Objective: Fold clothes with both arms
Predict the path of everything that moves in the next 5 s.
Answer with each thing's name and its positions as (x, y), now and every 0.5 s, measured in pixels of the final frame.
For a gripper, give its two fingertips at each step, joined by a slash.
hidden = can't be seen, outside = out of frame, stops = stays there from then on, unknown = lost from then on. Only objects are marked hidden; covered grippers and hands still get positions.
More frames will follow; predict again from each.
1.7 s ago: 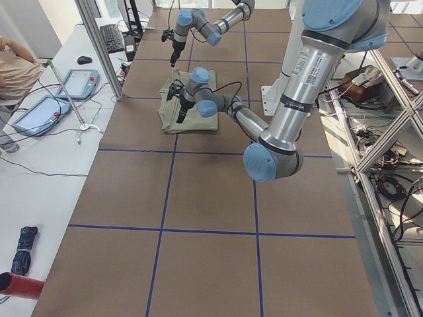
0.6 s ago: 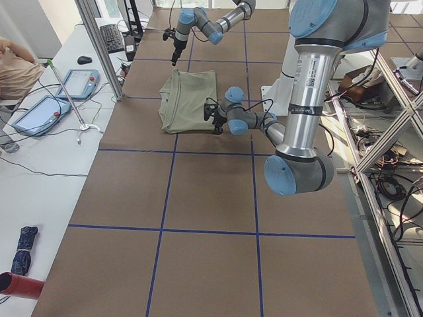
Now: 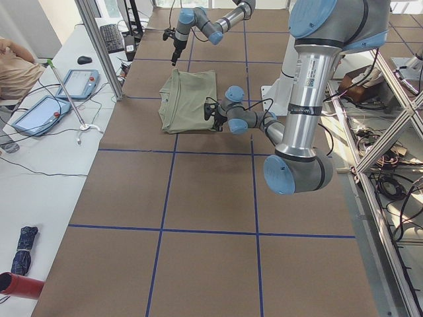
olive green shirt: (189, 102) (184, 106) (178, 110) (173, 114) (170, 116) (169, 118) stops
robot's left gripper: (214, 128)/(214, 127) (212, 129)/(212, 129) (182, 143)/(182, 143) (144, 145)/(144, 145) (129, 145)/(131, 141) (140, 138)/(147, 125) (143, 136)/(150, 123) (146, 136)/(152, 123) stops
robot's right gripper: (174, 65)/(178, 58) (174, 66)/(179, 58) (175, 67)/(179, 59) (176, 68)/(180, 60) (176, 70)/(179, 63) (176, 81)/(181, 75) (180, 88)/(184, 83) (185, 93)/(189, 87) (187, 94)/(191, 89) stops

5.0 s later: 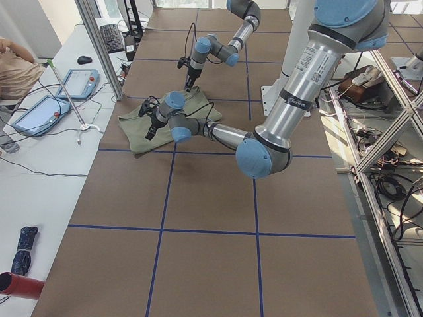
olive green shirt: (168, 120) (180, 114) (193, 109) (196, 108) stops
robot's right gripper: (188, 91)/(188, 91) (206, 86)/(206, 86) (227, 87)/(227, 87) (228, 88)/(229, 86) (220, 92)/(220, 83) (217, 99)/(217, 88) (218, 98)/(217, 87) (217, 97)/(216, 86) (217, 97)/(216, 87) (217, 97)/(216, 89) (218, 98)/(217, 91)

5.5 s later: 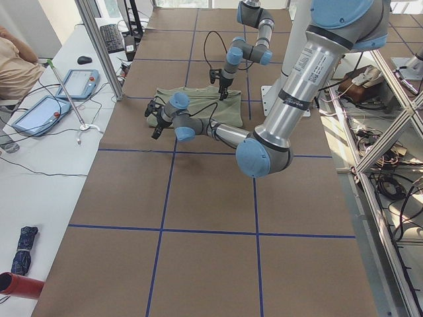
robot's right gripper: (221, 100)/(220, 93) (221, 98)/(220, 95) (221, 98)/(220, 94) (221, 96)/(220, 95) (220, 95)/(220, 95) (220, 86)/(220, 86) (223, 84)/(223, 84) (220, 86)/(219, 79) (219, 89)/(218, 79) (218, 89)/(216, 79) (212, 85)/(210, 74)

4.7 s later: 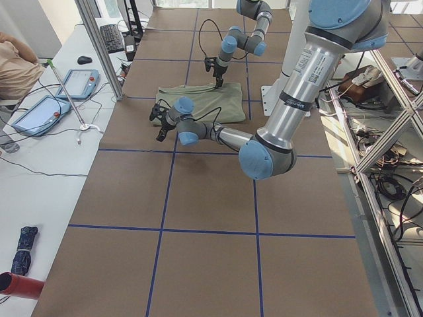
robot's right gripper: (216, 88)/(214, 77) (208, 82)/(207, 71) (202, 79)/(201, 68) (213, 90)/(211, 81) (215, 92)/(214, 87) (212, 88)/(212, 88) (212, 84)/(212, 83) (214, 85)/(213, 77) (208, 88)/(207, 78) (204, 90)/(203, 80) (203, 87)/(201, 76)

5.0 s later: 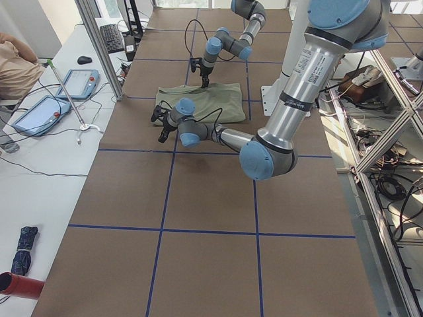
robot's left gripper: (160, 140)/(166, 126) (160, 139)/(166, 126) (160, 139)/(166, 126) (161, 139)/(166, 126) (161, 139)/(166, 126) (161, 140)/(167, 126) (161, 140)/(167, 126) (161, 139)/(167, 126) (166, 130)/(170, 116) (203, 123)/(205, 108) (234, 124)/(231, 109)
robot's right gripper: (203, 88)/(201, 76) (199, 79)/(197, 67) (192, 79)/(191, 68) (189, 90)/(189, 80) (193, 92)/(192, 81) (192, 89)/(191, 78) (190, 84)/(189, 72) (189, 79)/(188, 67) (192, 75)/(192, 66) (214, 70)/(216, 66) (226, 70)/(230, 68)

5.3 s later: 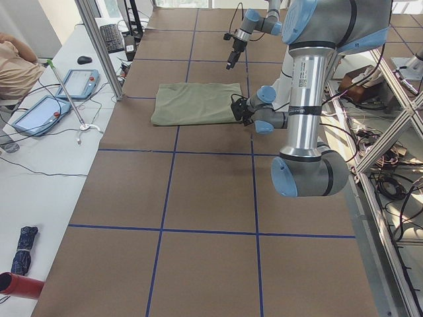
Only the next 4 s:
robot's left gripper: (240, 123)/(236, 111) (244, 121)/(238, 109) (243, 119)/(239, 110) (241, 114)/(241, 113) stops
robot's right gripper: (227, 70)/(231, 68) (227, 70)/(231, 69) (227, 71)/(231, 69) (229, 74)/(233, 72) (234, 84)/(240, 81) (235, 89)/(241, 85) (233, 91)/(238, 87) stops

